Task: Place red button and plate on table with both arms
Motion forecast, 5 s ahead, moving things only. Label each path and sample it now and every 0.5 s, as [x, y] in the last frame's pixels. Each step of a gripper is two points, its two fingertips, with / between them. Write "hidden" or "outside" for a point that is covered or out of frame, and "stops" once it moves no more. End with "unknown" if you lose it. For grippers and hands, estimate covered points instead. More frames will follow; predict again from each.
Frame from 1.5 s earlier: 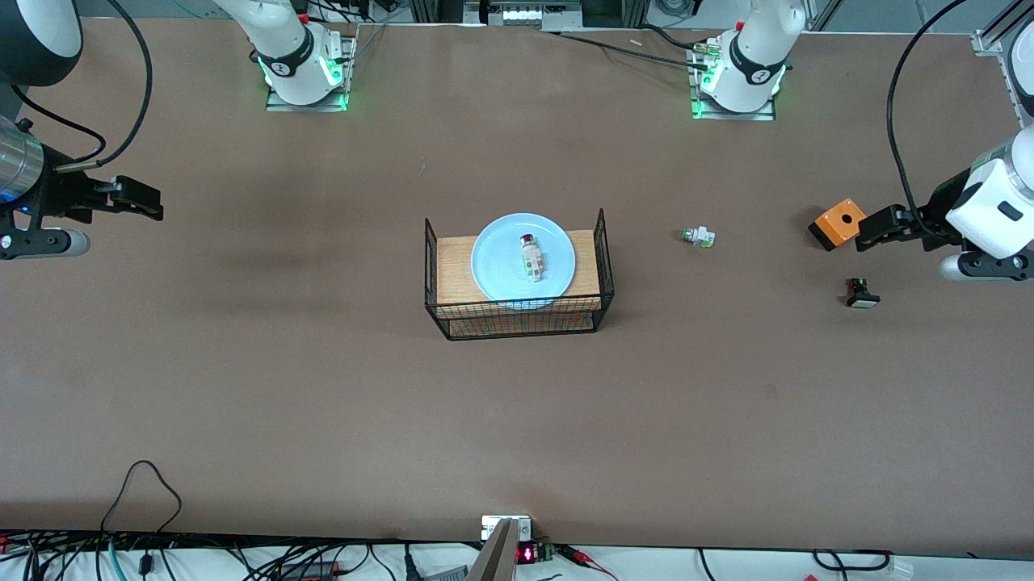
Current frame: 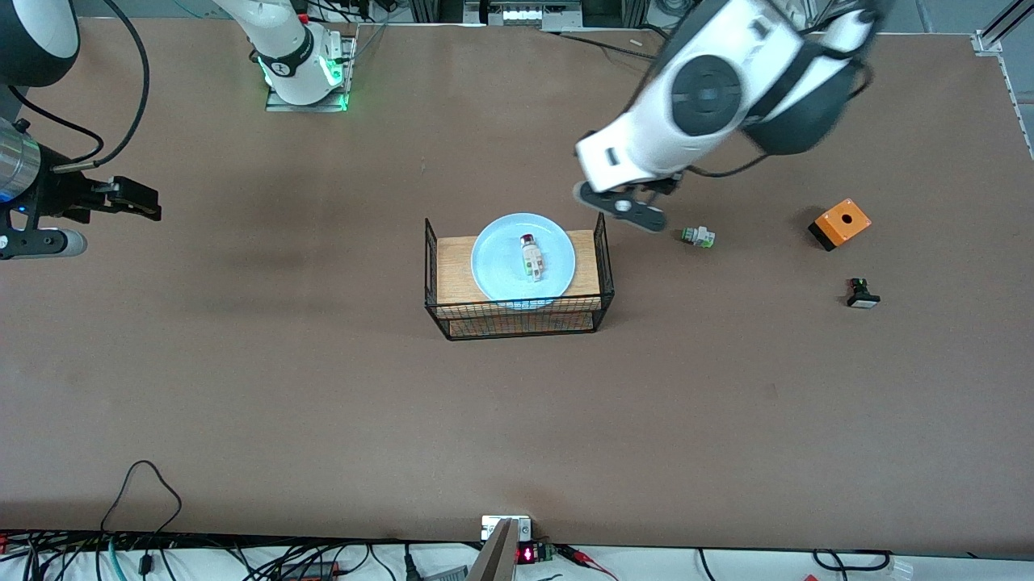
red button with white-green body: [532, 257] hidden hidden hidden hidden hidden hidden hidden hidden [749, 294] [839, 312]
robot's left gripper: [591, 164]/[641, 185] [513, 197]/[563, 212] [509, 229]/[559, 239] [512, 249]/[562, 252] [505, 246]/[552, 250] [510, 253]/[537, 255] [515, 256]/[532, 257] [542, 229]/[562, 230] [632, 247]/[654, 244] [735, 289]/[757, 288] [837, 299]/[858, 301]
robot's right gripper: [89, 216]/[155, 214] [92, 217]/[158, 214] [95, 217]/[161, 214] [96, 217]/[162, 214] [121, 217]/[183, 212] [127, 217]/[188, 211] [145, 213]/[205, 213] [207, 196]/[264, 210] [298, 179]/[344, 213] [354, 186]/[395, 224] [379, 200]/[422, 234]

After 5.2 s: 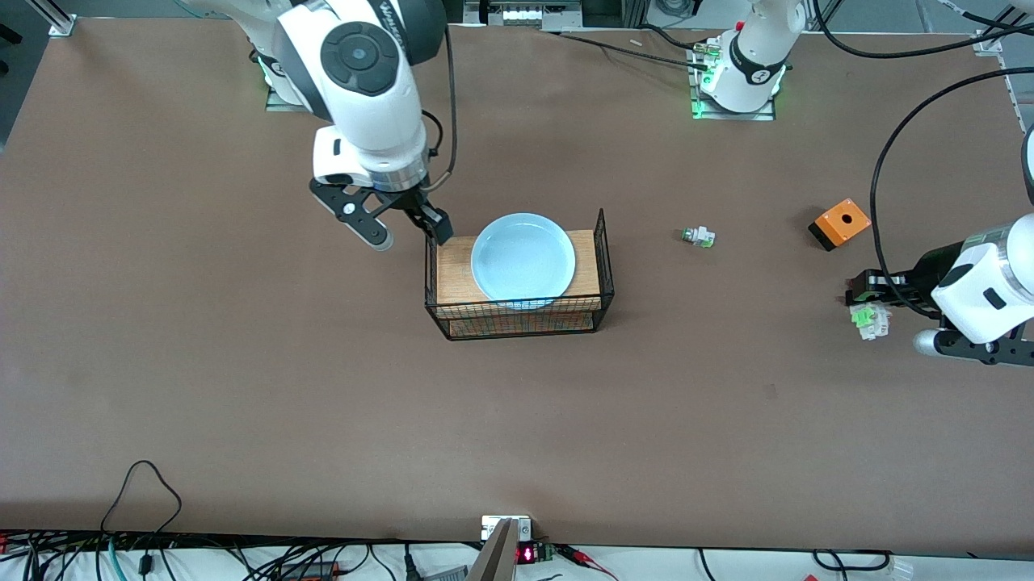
light blue plate: [523, 260] [523, 260] [523, 260] [523, 260] [523, 260] [524, 260] [528, 261] [531, 261] [519, 247] [502, 222] [460, 196]
red button with white-green body: [869, 318] [859, 308] [849, 298] [834, 291] [813, 290] [793, 293] [780, 292] [768, 291] stops
robot's left gripper: [849, 299]/[870, 302] [841, 290]/[863, 292] [828, 287]/[850, 289] [831, 274]/[851, 274] [795, 277]/[813, 277] [783, 282]/[798, 283] [759, 282]/[774, 283] [751, 281]/[788, 282] [795, 269]/[846, 272] [837, 260]/[897, 262] [845, 259]/[906, 261]
robot's right gripper: [396, 205]/[436, 241] [420, 211]/[457, 247] [436, 231]/[472, 265] [455, 237]/[492, 269] [464, 240]/[500, 268] [470, 243]/[501, 265] [479, 248]/[491, 258] [492, 239]/[496, 242] [486, 216]/[488, 218] [469, 183]/[470, 184] [423, 158]/[424, 159]

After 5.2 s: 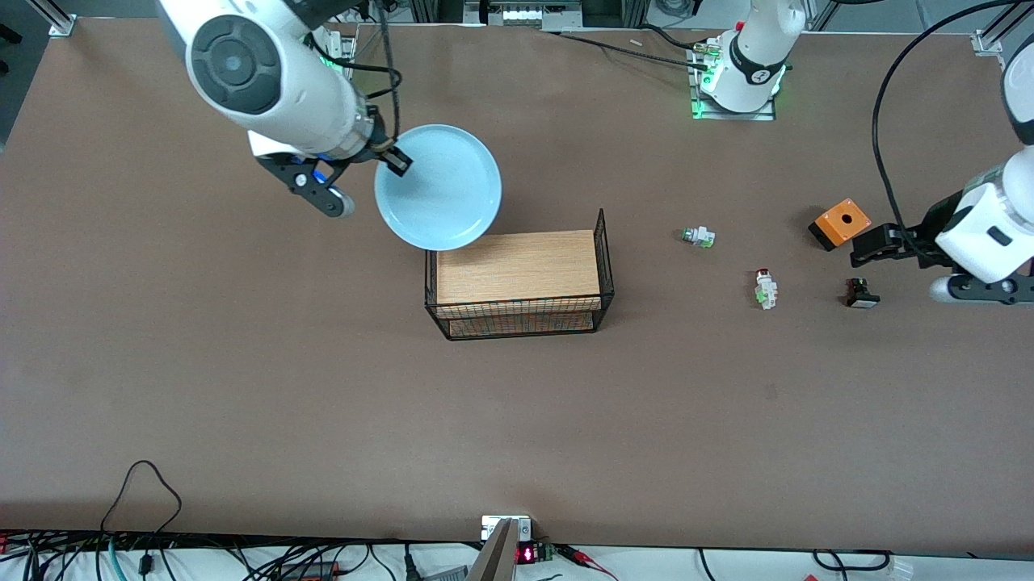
light blue plate: [438, 187] [355, 206] [292, 240] [254, 281] [256, 325] [265, 349] stops
robot's left gripper: [855, 261]/[918, 262] [881, 259]/[948, 260] [884, 255]/[950, 258] [879, 236]/[945, 236] [880, 231]/[946, 234] [879, 230]/[945, 233] [878, 227]/[944, 230] [875, 226]/[941, 230] [883, 229]/[949, 227] stops
robot's right gripper: [393, 151]/[394, 152] [294, 183]/[295, 184] [198, 229]/[199, 229] [196, 291]/[197, 291] [213, 345]/[214, 344] [225, 366]/[225, 365] [224, 372]/[233, 368] [202, 383]/[233, 361] [180, 369]/[221, 345] [99, 286]/[158, 269] [82, 230]/[148, 216]

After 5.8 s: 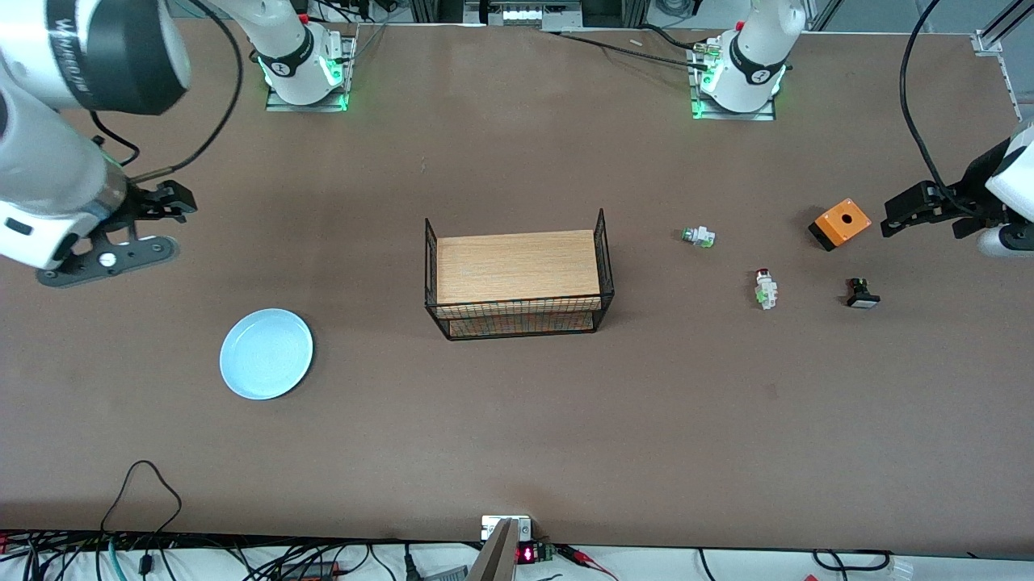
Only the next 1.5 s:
robot's right gripper: [106, 233]/[179, 217] [90, 200]/[155, 190] [82, 195]/[145, 189] [82, 177]/[144, 171]

